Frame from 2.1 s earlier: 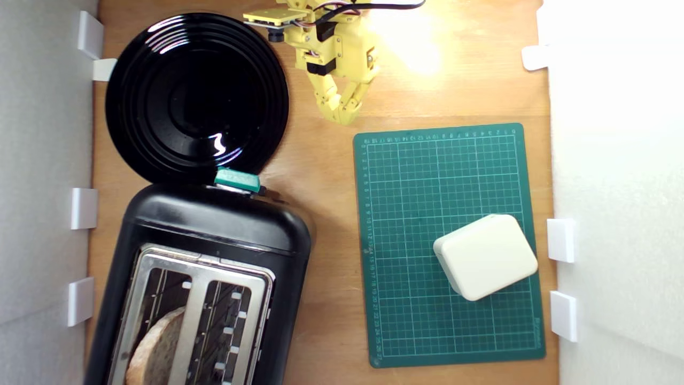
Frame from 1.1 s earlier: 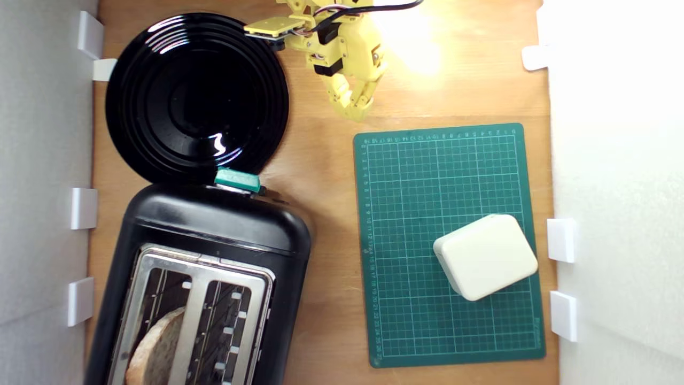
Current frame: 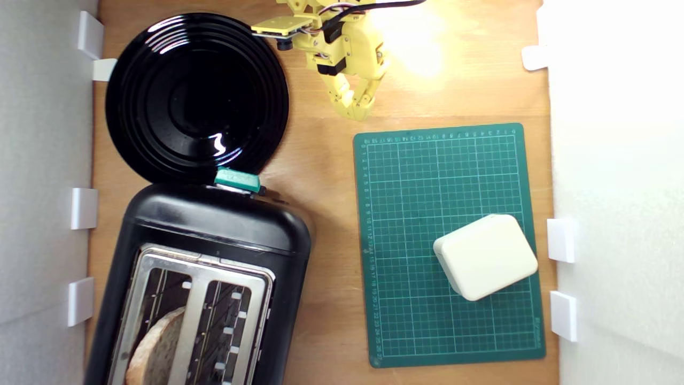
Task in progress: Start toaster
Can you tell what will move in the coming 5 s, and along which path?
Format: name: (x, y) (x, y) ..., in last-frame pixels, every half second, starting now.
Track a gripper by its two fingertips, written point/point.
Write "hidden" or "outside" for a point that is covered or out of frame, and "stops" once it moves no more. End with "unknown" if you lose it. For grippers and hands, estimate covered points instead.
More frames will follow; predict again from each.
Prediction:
slice of bread: (156, 351) (156, 351) (156, 351) (156, 351) (156, 351) (156, 351) (159, 349) (165, 347) (168, 345) (170, 343) (173, 340)
yellow gripper: (354, 118)/(360, 120) (332, 122)/(338, 124) (310, 127)/(317, 128) (285, 137)/(293, 138) (262, 165)/(271, 167) (243, 181)/(252, 183) (232, 185)/(241, 187) (229, 187)/(238, 189) (231, 186)/(239, 189) stops

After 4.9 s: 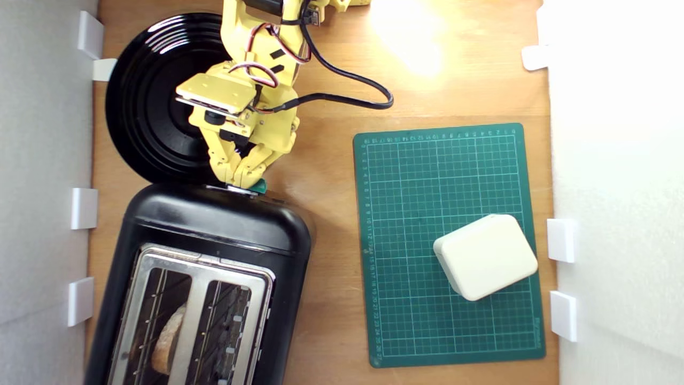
yellow gripper: (235, 185)/(243, 187) (238, 186)/(245, 188) (239, 187)/(247, 189) (242, 190)/(249, 192) (242, 190)/(249, 192) (242, 190)/(249, 192) (242, 190)/(249, 192) (250, 191)/(258, 194) (252, 191)/(260, 194) (250, 194)/(259, 196) (283, 163)/(291, 165)

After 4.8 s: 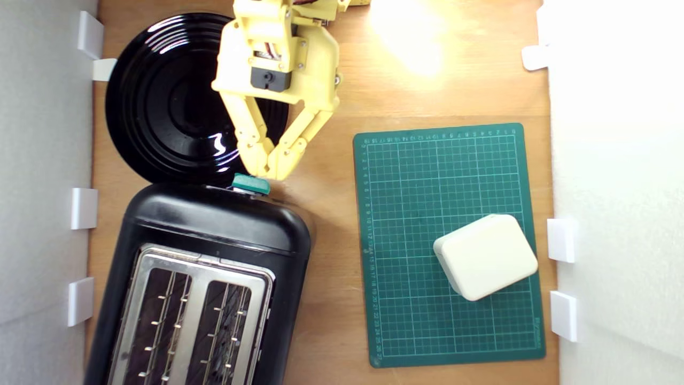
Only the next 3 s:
yellow gripper: (264, 176)/(273, 179) (311, 143)/(320, 144) (329, 138)/(337, 139) (334, 132)/(341, 133) (338, 126)/(345, 128) (343, 120)/(349, 122) (341, 121)/(347, 123)

